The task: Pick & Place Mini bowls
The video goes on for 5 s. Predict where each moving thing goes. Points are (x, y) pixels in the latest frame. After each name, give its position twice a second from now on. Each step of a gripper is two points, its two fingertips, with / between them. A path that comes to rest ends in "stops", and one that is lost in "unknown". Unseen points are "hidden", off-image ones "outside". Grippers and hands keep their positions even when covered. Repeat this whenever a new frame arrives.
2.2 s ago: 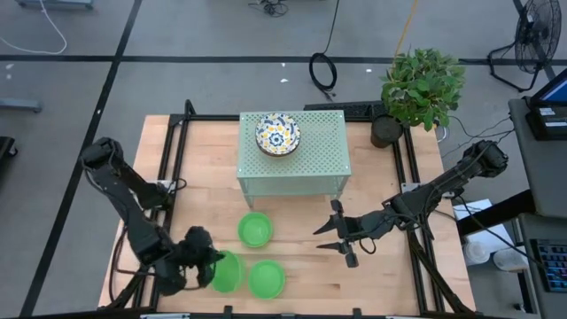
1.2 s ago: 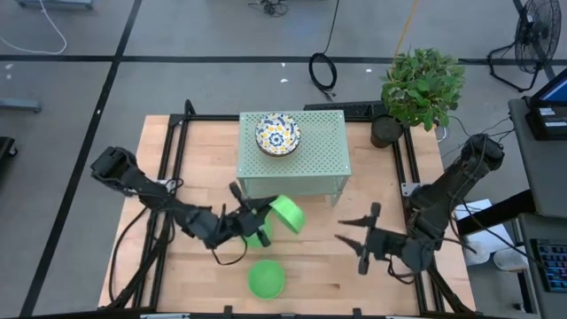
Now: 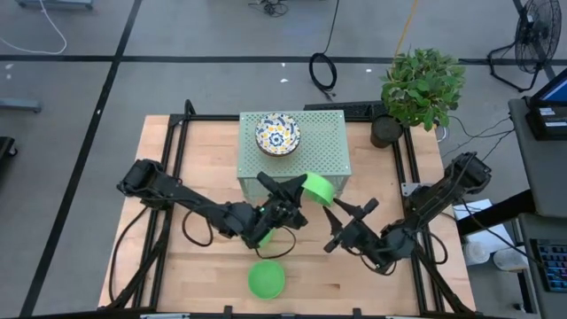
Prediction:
green mini bowl: (318, 189) (314, 185) (313, 188) (314, 194) (312, 197) (320, 200) (319, 202) (319, 203) (313, 198) (307, 194) (300, 183)
robot's left gripper: (307, 176)/(307, 176) (305, 177)/(305, 177) (304, 187)/(304, 187) (305, 193)/(305, 193) (305, 195)/(305, 195) (307, 195)/(308, 195) (306, 198)/(306, 199) (306, 190)/(306, 191) (298, 180)/(298, 180) (294, 192)/(294, 192) (293, 167)/(293, 167)
robot's right gripper: (324, 205)/(331, 198) (322, 196)/(325, 192) (321, 203)/(325, 199) (323, 205)/(326, 201) (317, 217)/(325, 206) (318, 198)/(333, 183) (321, 194)/(329, 186) (319, 202)/(326, 194) (321, 203)/(331, 192) (315, 215)/(323, 203) (314, 208)/(323, 197)

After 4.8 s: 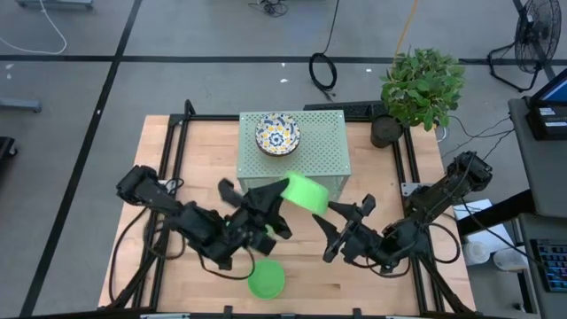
green mini bowl: (305, 192) (293, 169) (297, 167) (288, 208) (278, 228) (272, 246) (274, 244) (292, 210) (295, 194) (297, 200) (299, 211)
robot's left gripper: (288, 179)/(288, 179) (276, 147)/(276, 147) (282, 149)/(282, 149) (295, 209)/(295, 209) (276, 192)/(276, 192) (275, 228)/(275, 228) (276, 231)/(276, 231) (291, 184)/(291, 184) stops
robot's right gripper: (314, 214)/(322, 202) (316, 207)/(326, 196) (316, 210)/(324, 199) (319, 210)/(327, 200) (311, 240)/(315, 229) (304, 262)/(302, 250) (294, 265)/(292, 255) (308, 228)/(314, 219) (308, 214)/(316, 205) (305, 199)/(314, 191) (312, 197)/(313, 196)

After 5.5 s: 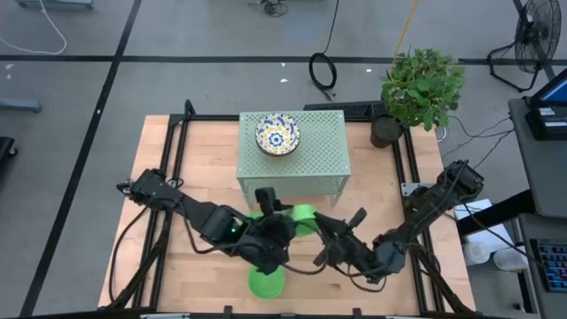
green mini bowl: (301, 221) (312, 212) (323, 205) (331, 205) (337, 191) (349, 154) (334, 166) (333, 170) (339, 152) (333, 147) (334, 149)
robot's left gripper: (294, 203)/(297, 220) (283, 207)/(286, 230) (287, 233)/(286, 257) (257, 218)/(252, 240) (222, 194)/(217, 212) stops
robot's right gripper: (314, 216)/(314, 216) (322, 210)/(322, 210) (339, 193)/(339, 193) (348, 193)/(348, 193) (348, 192)/(348, 192) (368, 143)/(368, 143) (355, 136)/(355, 136) (339, 166)/(339, 166) (351, 119)/(351, 119) (342, 131)/(342, 131) (344, 134)/(344, 134)

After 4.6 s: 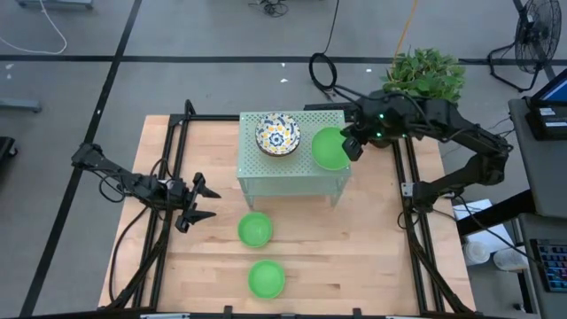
robot's right gripper: (340, 132)/(340, 132) (344, 134)/(344, 134) (340, 139)/(340, 139) (335, 139)/(336, 138) (335, 134)/(339, 128) (333, 161)/(333, 153) (330, 263)/(324, 253) (336, 246)/(332, 237) (331, 229)/(329, 220) (326, 222)/(325, 213) (320, 199)/(321, 190)

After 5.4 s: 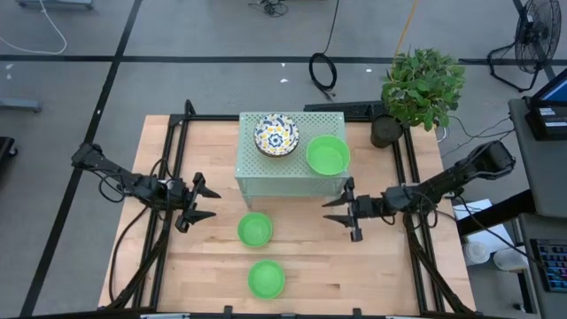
robot's left gripper: (221, 198)/(216, 214) (221, 197)/(215, 214) (215, 190)/(209, 208) (227, 203)/(221, 219) (243, 214)/(245, 228) (235, 217)/(242, 228) (232, 220)/(241, 229) (236, 225)/(244, 233) (234, 224)/(242, 233) (232, 219)/(240, 228) (232, 220)/(240, 228)

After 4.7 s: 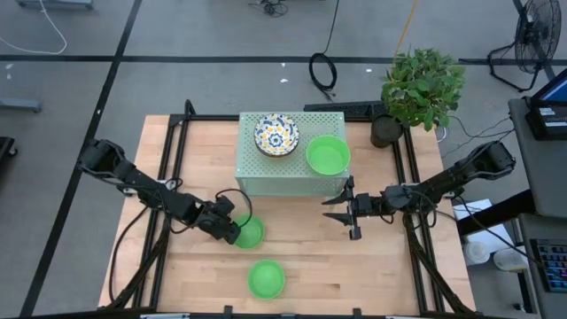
green mini bowl: (246, 231) (246, 232) (243, 233) (242, 233) (245, 238) (252, 246) (252, 265) (255, 287) (295, 258) (297, 200) (302, 197)
robot's left gripper: (232, 219)/(240, 229) (234, 221)/(239, 227) (236, 220)/(238, 222) (237, 220)/(238, 221) (247, 225)/(247, 226) (254, 229)/(254, 229) (263, 238)/(263, 239) (257, 280)/(257, 280) (288, 245)/(288, 246) (292, 193)/(292, 193) (299, 188)/(299, 188)
robot's right gripper: (323, 213)/(322, 204) (323, 213)/(322, 204) (323, 213)/(322, 204) (323, 213)/(322, 204) (323, 213)/(322, 204) (323, 213)/(322, 204) (323, 213)/(322, 204) (324, 235)/(321, 226) (321, 240)/(322, 230) (331, 227)/(334, 217) (324, 210)/(329, 201)

